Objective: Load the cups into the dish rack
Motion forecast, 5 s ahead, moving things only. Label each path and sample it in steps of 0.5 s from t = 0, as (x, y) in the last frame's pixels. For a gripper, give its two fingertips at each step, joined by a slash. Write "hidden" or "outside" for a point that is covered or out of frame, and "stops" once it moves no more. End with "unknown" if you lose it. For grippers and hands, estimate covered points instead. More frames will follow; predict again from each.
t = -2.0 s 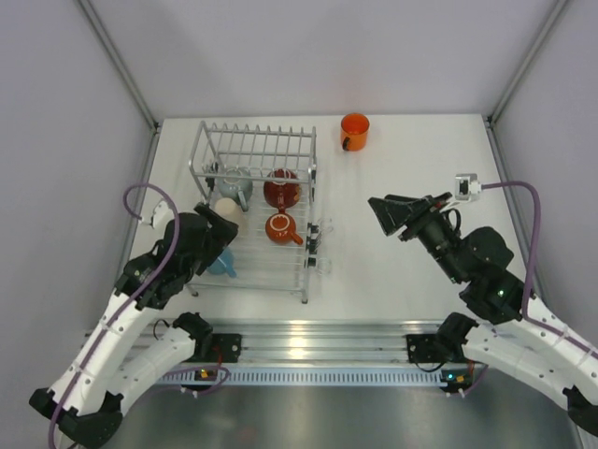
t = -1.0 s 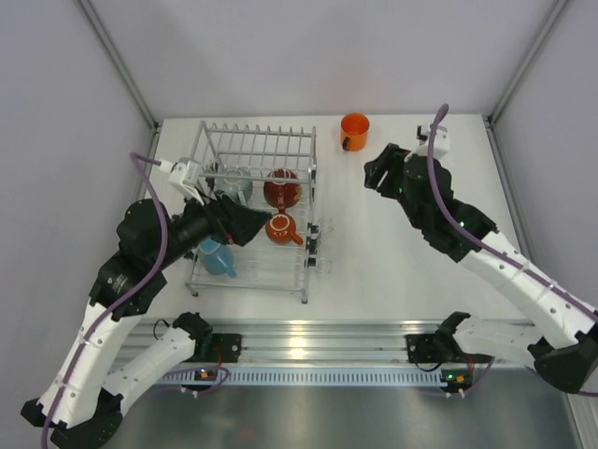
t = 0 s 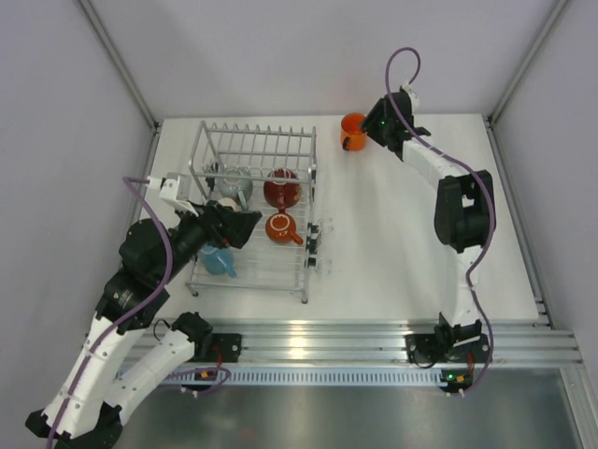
orange mug with black handle: (354, 132) (354, 132) (354, 132) (355, 140) (357, 155) (370, 163) (383, 159) (361, 155) (316, 166) (289, 172) (281, 171)
robot's left gripper: (232, 207)/(259, 212) (234, 205)/(263, 207) (238, 203)/(266, 205) (240, 203)/(267, 204) (244, 208)/(269, 210) (254, 215)/(275, 217) (267, 210)/(287, 213) (288, 195)/(300, 201) (293, 193)/(301, 201) (295, 192)/(299, 200) (296, 195)/(296, 198)
robot's right gripper: (359, 127)/(369, 135) (360, 133)/(369, 140) (361, 132)/(368, 138) (363, 137)/(365, 138) (369, 156)/(370, 156) (389, 188)/(389, 189) (401, 162)/(402, 162) (381, 151)/(381, 151) (333, 159)/(333, 159) (304, 165)/(304, 165) (297, 164)/(297, 164)

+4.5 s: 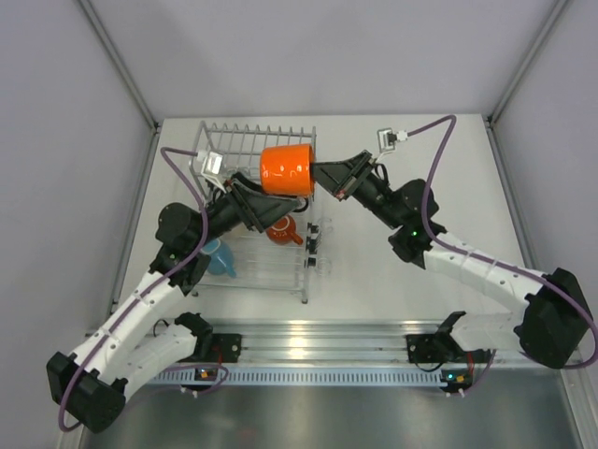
orange mug with black handle: (288, 172) (281, 171) (282, 171) (281, 184) (273, 201) (261, 218) (258, 232) (258, 239) (256, 244) (256, 248) (256, 250)
robot's left gripper: (295, 193)/(299, 200) (296, 195)/(296, 198) (297, 197)/(297, 198) (291, 208)/(291, 209) (274, 225)/(276, 225) (259, 244)/(263, 244) (252, 255)/(256, 255) (253, 258)/(258, 258) (251, 265)/(256, 264) (251, 269)/(256, 268) (252, 271)/(257, 270)
robot's right gripper: (303, 165)/(303, 165) (297, 164)/(297, 164) (299, 167)/(299, 167) (302, 178)/(304, 177) (315, 194)/(318, 192) (339, 189)/(345, 187) (342, 189)/(349, 187) (342, 190)/(350, 189) (342, 192)/(350, 191) (346, 192)/(355, 190) (350, 191)/(358, 190)

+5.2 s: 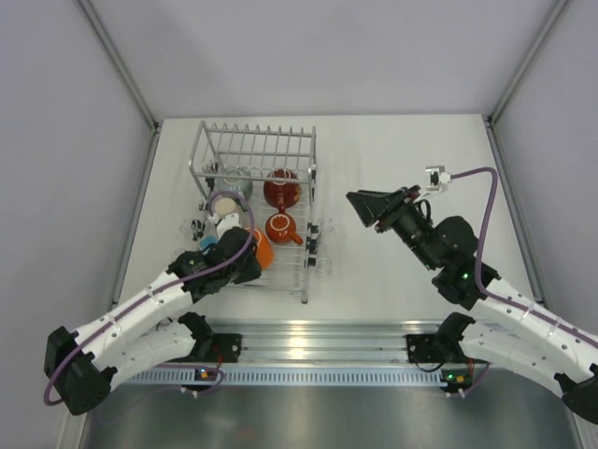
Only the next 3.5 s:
robot's left gripper: (253, 270)/(260, 268) (259, 267)/(267, 265) (269, 261)/(279, 259) (252, 221)/(252, 221) (233, 229)/(233, 229) (246, 238)/(246, 238) (238, 226)/(251, 224) (224, 195)/(256, 191)
robot's right gripper: (349, 192)/(358, 190) (351, 193)/(360, 192) (352, 193)/(361, 192) (356, 194)/(365, 193) (360, 194)/(370, 193) (360, 194)/(371, 193) (354, 197)/(369, 196) (345, 191)/(373, 191)

